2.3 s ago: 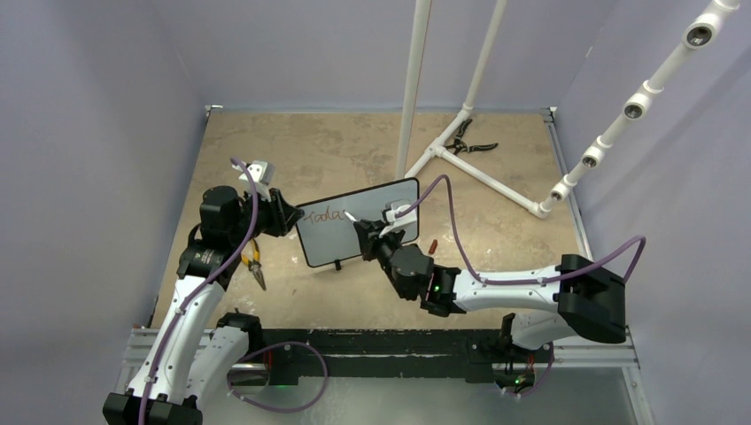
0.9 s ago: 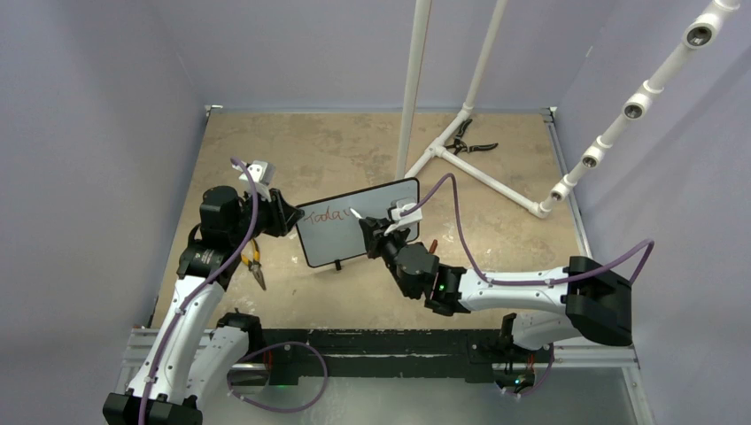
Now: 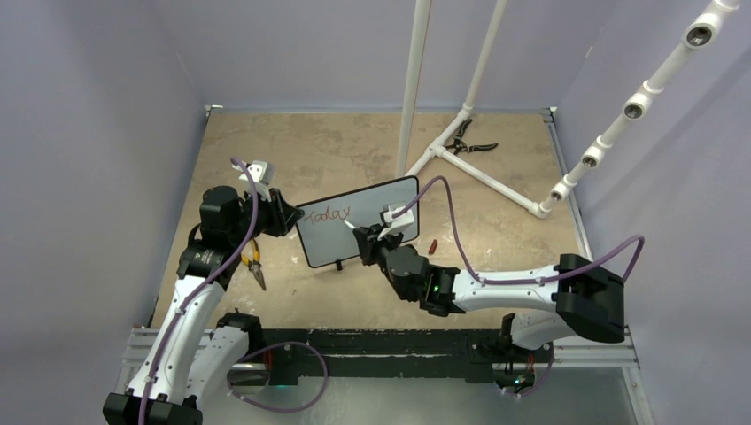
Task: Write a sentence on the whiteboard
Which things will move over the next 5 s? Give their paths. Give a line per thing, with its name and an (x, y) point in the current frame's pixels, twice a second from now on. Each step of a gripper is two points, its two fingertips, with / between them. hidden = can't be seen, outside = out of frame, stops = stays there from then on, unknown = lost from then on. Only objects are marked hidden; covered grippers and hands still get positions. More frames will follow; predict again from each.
white marker with red ink: (357, 230) (354, 227) (365, 215) (367, 213) (369, 217) (373, 216) stops
robot's right gripper: (356, 227)/(359, 226) (355, 225)/(358, 224) (365, 213)/(368, 213) (367, 210)/(370, 209) (368, 213)/(370, 213) (374, 215)/(376, 214) stops

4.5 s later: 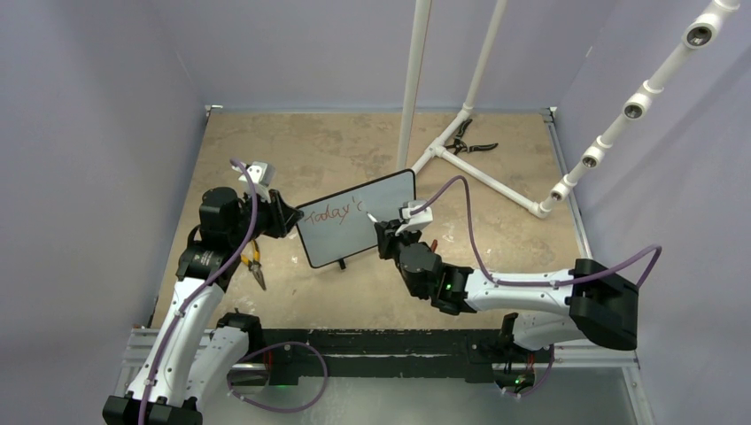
white marker with red ink: (377, 223) (373, 221) (374, 224) (373, 224) (371, 224) (371, 223) (393, 213) (408, 211) (406, 212) (397, 212) (393, 211)
robot's left gripper: (296, 210)/(301, 211) (296, 210)/(301, 212) (296, 210)/(301, 211) (296, 210)/(301, 211) (296, 210)/(301, 211) (296, 210)/(301, 211) (287, 201)/(304, 207) (312, 174)/(329, 183) (350, 174)/(361, 186) (357, 178)/(364, 188) (361, 184)/(365, 189)
robot's right gripper: (377, 221)/(380, 221) (374, 219)/(376, 218) (374, 222)/(377, 222) (377, 224)/(380, 223) (370, 224)/(373, 224) (372, 221)/(374, 220) (393, 210)/(396, 209) (414, 207)/(417, 206) (398, 215)/(399, 213) (395, 212)/(397, 211) (393, 209)/(394, 208)

